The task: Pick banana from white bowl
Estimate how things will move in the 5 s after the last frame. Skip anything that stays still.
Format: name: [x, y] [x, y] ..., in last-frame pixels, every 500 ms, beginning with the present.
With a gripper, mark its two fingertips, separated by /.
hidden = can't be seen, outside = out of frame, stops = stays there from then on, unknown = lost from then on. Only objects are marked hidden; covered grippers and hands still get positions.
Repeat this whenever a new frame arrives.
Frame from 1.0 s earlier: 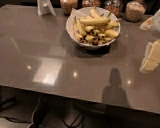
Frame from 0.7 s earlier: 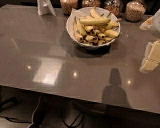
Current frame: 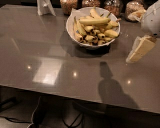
yellow banana: [95, 21] [95, 21] [95, 21] [95, 21] [95, 21] [95, 21] [95, 21] [95, 21] [95, 21] [97, 19] [99, 17]
robot gripper: [128, 17]/[128, 62] [121, 7]/[119, 53] [116, 1]/[113, 47] [111, 4]/[109, 39] [106, 7]/[104, 32] [102, 10]/[101, 27] [99, 13]/[99, 27] [97, 16]/[96, 27] [96, 16]/[96, 27] [99, 15]/[98, 25] [101, 13]/[100, 23]

